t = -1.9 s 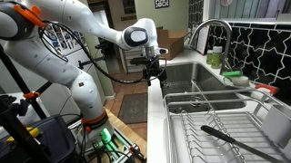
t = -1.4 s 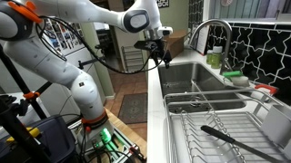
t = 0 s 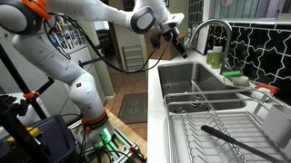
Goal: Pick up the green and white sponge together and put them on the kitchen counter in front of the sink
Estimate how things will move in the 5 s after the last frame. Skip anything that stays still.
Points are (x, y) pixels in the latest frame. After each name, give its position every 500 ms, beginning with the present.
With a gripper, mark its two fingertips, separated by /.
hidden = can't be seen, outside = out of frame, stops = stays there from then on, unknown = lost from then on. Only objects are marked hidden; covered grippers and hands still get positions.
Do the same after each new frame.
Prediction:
green sponge: (232, 74) (232, 74) (232, 74) (232, 74) (232, 74) (233, 74) (233, 74) (234, 74) (235, 73) (237, 68) (233, 60)
white sponge: (239, 81) (239, 81) (239, 81) (239, 81) (239, 81) (239, 81) (240, 80) (241, 80) (241, 79) (244, 75) (239, 67)
gripper: (186, 57)/(181, 52) (208, 66)/(207, 56) (223, 74)/(226, 62) (228, 77)/(231, 65) (233, 82)/(234, 70) (235, 81)/(234, 70) (236, 81)/(235, 73) (238, 79)/(238, 75) (239, 77)/(239, 76) (241, 73)/(241, 72) (241, 62)/(241, 60)

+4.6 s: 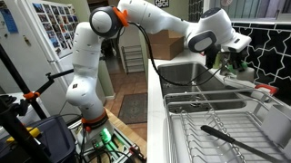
green sponge: (238, 67) (231, 58) (204, 60) (182, 66) (175, 71) (168, 77) (161, 82) (157, 86) (155, 87) (153, 87) (151, 88)
white sponge: (244, 74) (238, 65) (209, 67) (185, 73) (179, 79) (172, 83) (165, 87) (160, 90) (159, 90) (157, 90) (155, 90)
gripper: (242, 71)/(241, 70) (238, 61)/(238, 59) (209, 63)/(209, 62) (185, 69)/(185, 68) (179, 75)/(179, 74) (176, 75)/(176, 74) (167, 81)/(166, 80) (162, 85)/(161, 84) (159, 86)/(157, 85) (156, 83)/(154, 83) (155, 84)/(153, 83)

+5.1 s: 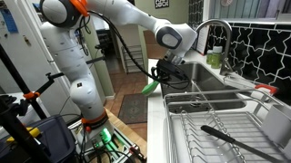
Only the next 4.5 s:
green sponge: (151, 88) (153, 92) (156, 93) stops
white sponge: (155, 90) (155, 94) (156, 96) stops
gripper: (155, 85)/(153, 85) (159, 91)/(157, 90) (162, 94)/(160, 93) (165, 95)/(159, 91) (169, 95)/(158, 88) (168, 90)/(156, 82) (156, 74)/(148, 65) (153, 65)/(149, 59) (152, 58)/(149, 55) (152, 56)/(149, 53)

